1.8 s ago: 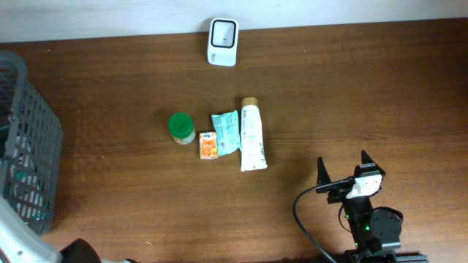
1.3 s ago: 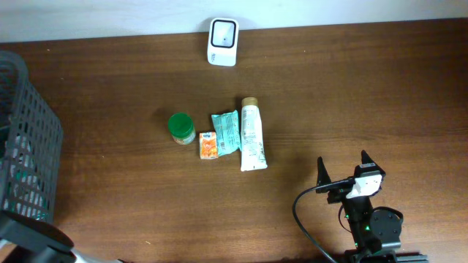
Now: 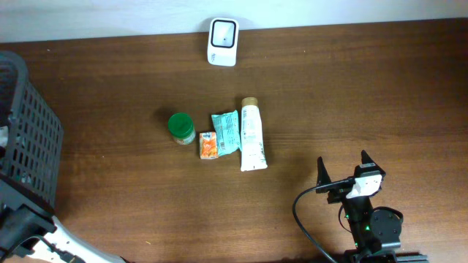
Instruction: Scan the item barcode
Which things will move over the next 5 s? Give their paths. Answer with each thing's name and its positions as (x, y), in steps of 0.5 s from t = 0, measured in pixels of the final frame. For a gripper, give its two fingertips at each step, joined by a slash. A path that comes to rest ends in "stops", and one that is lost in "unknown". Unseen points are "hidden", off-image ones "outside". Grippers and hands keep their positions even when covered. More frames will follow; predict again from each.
robot's left gripper: (21, 171)/(21, 171) (12, 172)/(12, 172) outside/(22, 161) (8, 174)/(21, 169) (9, 172)/(9, 172) outside outside outside outside/(10, 170) (3, 195)/(26, 180) (19, 192)/(19, 192)

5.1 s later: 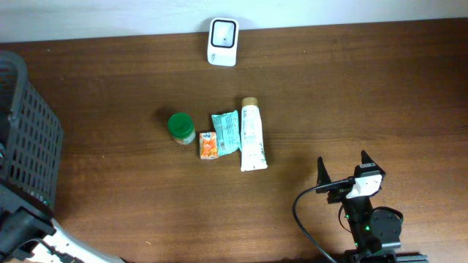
green and white 3M pouch: hidden hidden (79, 76) (108, 99) (156, 137) (161, 138) (166, 139) (160, 140) stops
jar with green lid: (181, 129) (181, 129) (181, 129) (181, 129) (181, 129) (191, 127) (201, 125) stops
robot's left gripper: (18, 192)/(18, 192) outside (26, 80)/(26, 80) (140, 130)/(140, 130) (160, 145)/(160, 145) (175, 149)/(175, 149) (180, 148)/(180, 148) (164, 145)/(172, 146) (166, 131)/(181, 131) (162, 87)/(181, 85) (141, 84)/(176, 82)
robot's right gripper: (321, 159)/(358, 153) (321, 159)/(358, 153) (321, 159)/(359, 153) (321, 159)/(358, 153) (321, 159)/(358, 153) (321, 159)/(358, 153) (321, 159)/(358, 153) (321, 159)/(359, 153) (321, 159)/(359, 153) (321, 159)/(359, 153) (312, 163)/(348, 151)

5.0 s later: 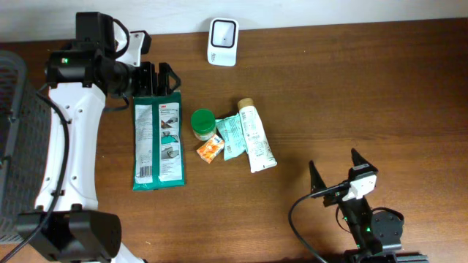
white tube with gold cap: (256, 136) (256, 136) (256, 136) (254, 136) (252, 137) (251, 137) (285, 136) (286, 136) (275, 115) (275, 97) (262, 53)
robot's left gripper: (141, 84)/(176, 82) (136, 83)/(172, 82) (134, 82)/(170, 81) (123, 84)/(160, 81) (123, 87)/(160, 84) (127, 93)/(163, 90) stops
robot's right gripper: (312, 163)/(348, 151) (297, 147)/(329, 129) (281, 136)/(303, 127) (262, 142)/(280, 144) (249, 145)/(260, 148) (253, 149)/(253, 149) (289, 147)/(289, 147) (282, 152)/(291, 151) (267, 136)/(267, 136) (268, 113)/(268, 113) (256, 69)/(257, 68)

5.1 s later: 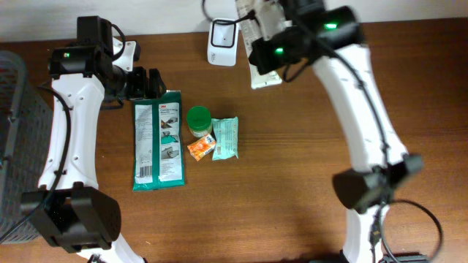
jar with green lid: (199, 121) (199, 121) (199, 121) (199, 121) (199, 121) (199, 121) (199, 121) (199, 121) (197, 122) (188, 123) (188, 123)
teal wipes packet: (225, 138) (225, 138) (225, 138) (225, 138) (225, 138) (225, 138) (225, 138) (225, 138) (225, 138) (225, 138) (235, 139)
white tube with gold cap: (258, 42) (244, 38) (238, 36) (252, 36) (286, 57) (327, 92) (362, 121) (373, 130) stops
robot's right gripper: (253, 59)/(253, 59) (246, 41)/(247, 41) (251, 47)/(252, 47) (247, 54)/(248, 54) (328, 88)/(328, 88) (354, 132)/(361, 134) (333, 111)/(353, 114) (245, 98)/(255, 98) (217, 117)/(220, 117) (201, 122)/(204, 122) (220, 133)/(224, 134)

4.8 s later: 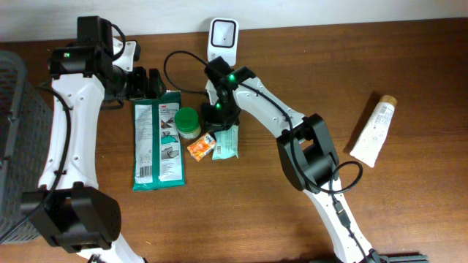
teal wipes packet: (225, 138) (249, 141) (249, 141) (249, 141) (249, 141) (241, 143) (254, 116) (269, 100) (246, 32) hidden (230, 10)
robot's right gripper: (205, 131)/(208, 131) (265, 120)/(272, 122) (279, 109)/(291, 111) (278, 118)/(293, 118) (255, 138)/(270, 141) (249, 141)/(249, 142) (266, 113)/(266, 113) (284, 103)/(285, 103) (256, 19)/(256, 19) (238, 4)/(238, 4) (231, 8)/(231, 8)

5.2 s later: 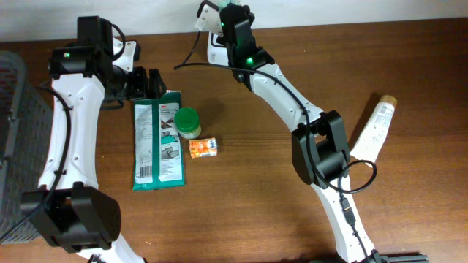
small orange packet: (203, 148) (203, 148) (203, 148) (203, 148) (203, 148) (203, 148) (203, 148) (203, 148) (206, 146) (222, 137) (232, 135)
teal wipes packet: (230, 10) (228, 20) (228, 18) (241, 35) (333, 109) (341, 124) stops
robot's right gripper: (230, 9)/(230, 9) (228, 20)/(228, 20) (226, 14)/(226, 13) (254, 33)/(254, 33) (341, 99)/(341, 99) (344, 110)/(362, 115) (241, 120)/(259, 121) (207, 142)/(219, 140) (209, 145)/(212, 144) (246, 125)/(246, 125) (241, 116)/(246, 116)

